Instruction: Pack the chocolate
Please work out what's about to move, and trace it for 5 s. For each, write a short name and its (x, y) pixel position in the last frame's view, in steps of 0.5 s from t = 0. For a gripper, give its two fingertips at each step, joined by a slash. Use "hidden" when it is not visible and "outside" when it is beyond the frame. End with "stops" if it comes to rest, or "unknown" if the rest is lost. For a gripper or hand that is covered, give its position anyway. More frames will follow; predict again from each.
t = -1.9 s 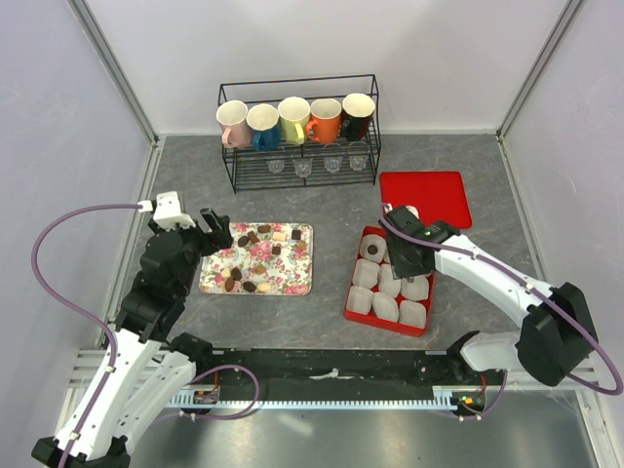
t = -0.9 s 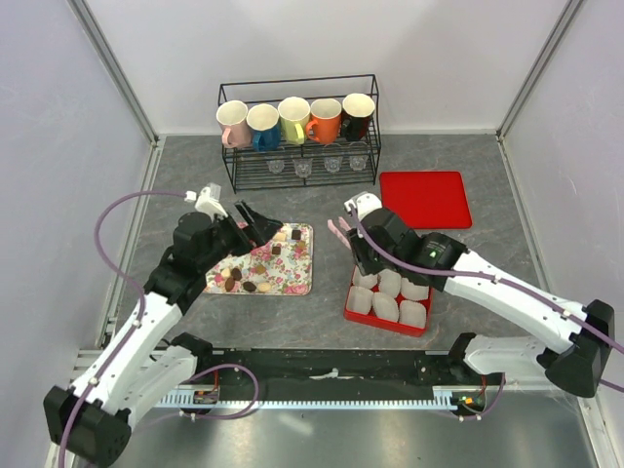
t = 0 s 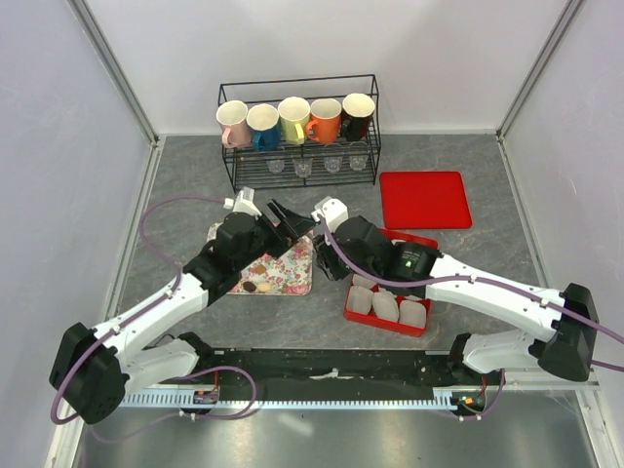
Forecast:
robot's left gripper: (299, 236)/(315, 221) (305, 229)/(308, 223) (301, 230)/(303, 225) (301, 229)/(303, 223) (300, 229)/(302, 222) (280, 232)/(289, 217) (221, 212)/(246, 203) (182, 211)/(213, 204) (176, 211)/(206, 204) stops
robot's right gripper: (316, 261)/(324, 255) (311, 264)/(318, 257) (304, 264)/(319, 249) (298, 256)/(314, 241) (300, 258)/(310, 247) (310, 259)/(316, 253) (312, 264)/(317, 258) (300, 268)/(306, 261) stops

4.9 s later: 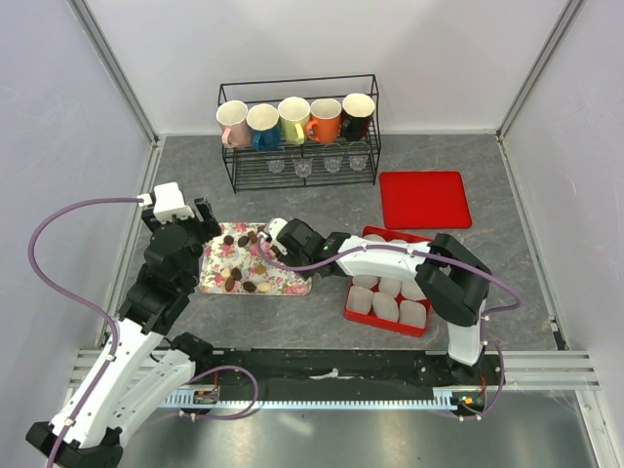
pink-tipped tongs: hidden hidden hidden (320, 261) (351, 255) (382, 263) (413, 271) (423, 273) (422, 273) (421, 256) (362, 253)
robot's right gripper: (299, 269)/(305, 261) (300, 265)/(304, 259) (314, 278)/(319, 272) (319, 276)/(323, 270) (347, 261)/(354, 256) (398, 272)/(406, 271) (423, 284)/(431, 285) (419, 281)/(427, 281) (418, 280)/(430, 280) (419, 261)/(425, 261) (362, 258)/(368, 256)

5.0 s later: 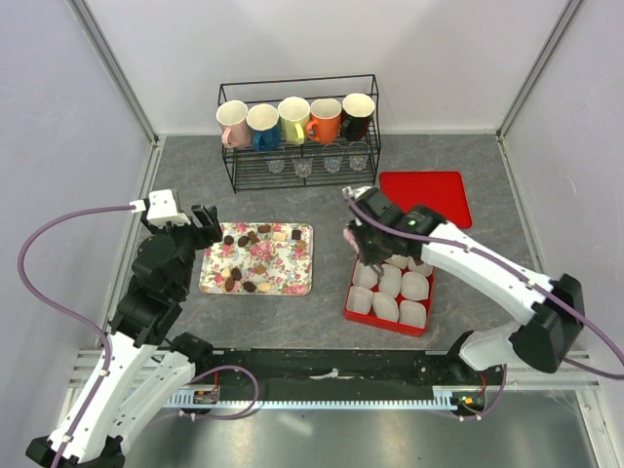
pink-tipped tongs: (364, 253) (285, 261) hidden hidden (271, 274) (275, 274) (287, 273) (298, 272) (308, 272) stops
robot's right gripper: (362, 258)/(367, 256) (295, 277)/(299, 273) (281, 279)/(285, 273) (280, 280)/(286, 272) (281, 286)/(288, 276) (283, 285)/(288, 278) (286, 274)/(291, 268) (303, 276)/(307, 271) (319, 281)/(325, 275) stops

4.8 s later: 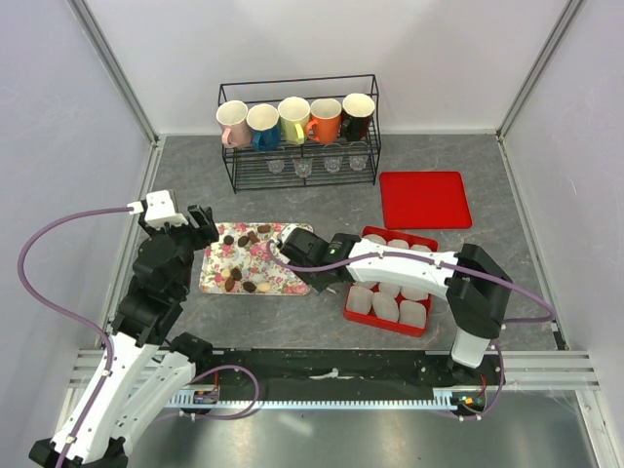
pink-tipped tongs: (310, 274) (307, 269) (306, 263) (307, 260) (302, 261) (298, 261) (297, 261) (297, 260) (303, 260) (343, 268) (377, 280)
caramel-brown chocolate: hidden hidden hidden (285, 248) hidden hidden hidden hidden hidden (347, 250) hidden
robot's right gripper: (316, 283)/(324, 273) (315, 279)/(322, 271) (314, 278)/(319, 272) (318, 272)/(323, 268) (310, 276)/(318, 267) (304, 273)/(314, 264) (302, 270)/(311, 263) (304, 268)/(309, 263) (307, 267)/(313, 262) (343, 270)/(350, 266) (380, 287)/(387, 284)

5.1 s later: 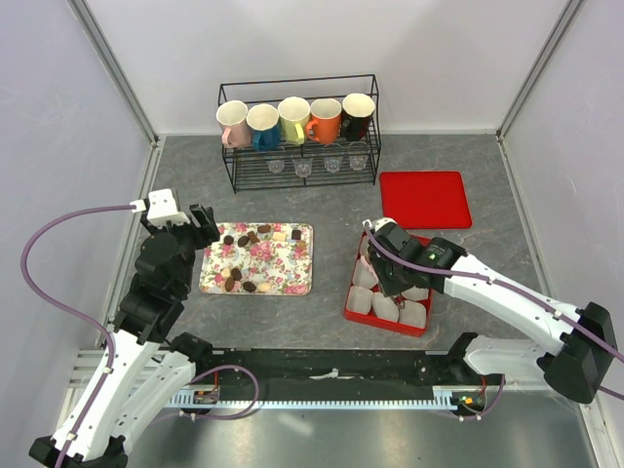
pink-tipped tongs: (381, 282) (378, 288) (377, 290) (377, 282) (377, 269) (358, 253) (329, 246) (317, 247) stops
robot's right gripper: (382, 289)/(389, 286) (379, 297)/(386, 294) (378, 299)/(388, 295) (377, 291)/(389, 285) (374, 270)/(382, 266) (358, 255)/(364, 252) (328, 253)/(334, 249) (318, 253)/(326, 247) (315, 254)/(323, 247) (312, 257)/(321, 249) (314, 257)/(320, 252)

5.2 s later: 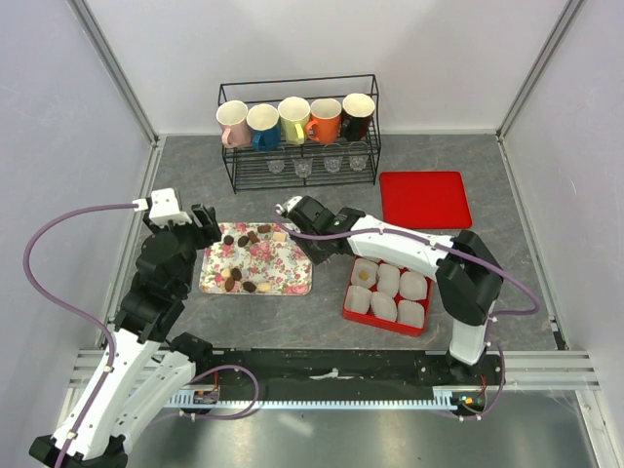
pink-tipped tongs: (314, 251) (341, 261) (374, 274) (396, 284) (399, 288) (399, 288) (397, 283) (374, 267) (351, 250) (334, 245) (317, 243)
robot's right gripper: (313, 257)/(318, 252) (326, 254)/(332, 249) (373, 274)/(380, 270) (397, 291)/(405, 288) (397, 295)/(405, 292) (394, 297)/(407, 292) (392, 287)/(405, 282) (386, 263)/(394, 259) (352, 250)/(357, 246) (324, 252)/(330, 248) (312, 249)/(322, 241)

